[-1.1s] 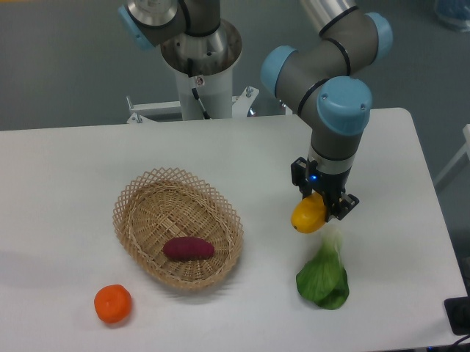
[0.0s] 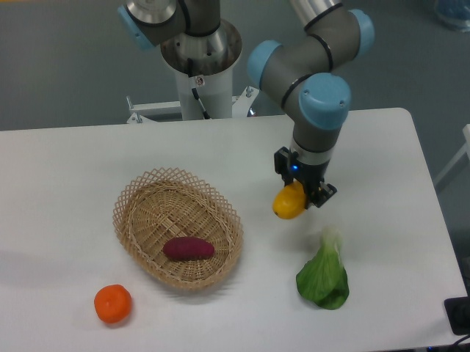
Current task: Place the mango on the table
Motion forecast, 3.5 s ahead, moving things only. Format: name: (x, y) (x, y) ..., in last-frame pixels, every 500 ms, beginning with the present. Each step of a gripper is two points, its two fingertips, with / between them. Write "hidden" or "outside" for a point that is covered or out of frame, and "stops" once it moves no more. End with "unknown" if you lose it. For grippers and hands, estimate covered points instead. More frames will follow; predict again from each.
yellow mango: (292, 199) (276, 182) (270, 173) (271, 170) stops
gripper: (307, 205)/(290, 190) (288, 191)/(271, 174) (274, 171)/(258, 151) (276, 173)/(256, 147) (289, 179)/(267, 153) (310, 200)/(278, 180) (317, 209)/(279, 194) (337, 206)/(303, 184)

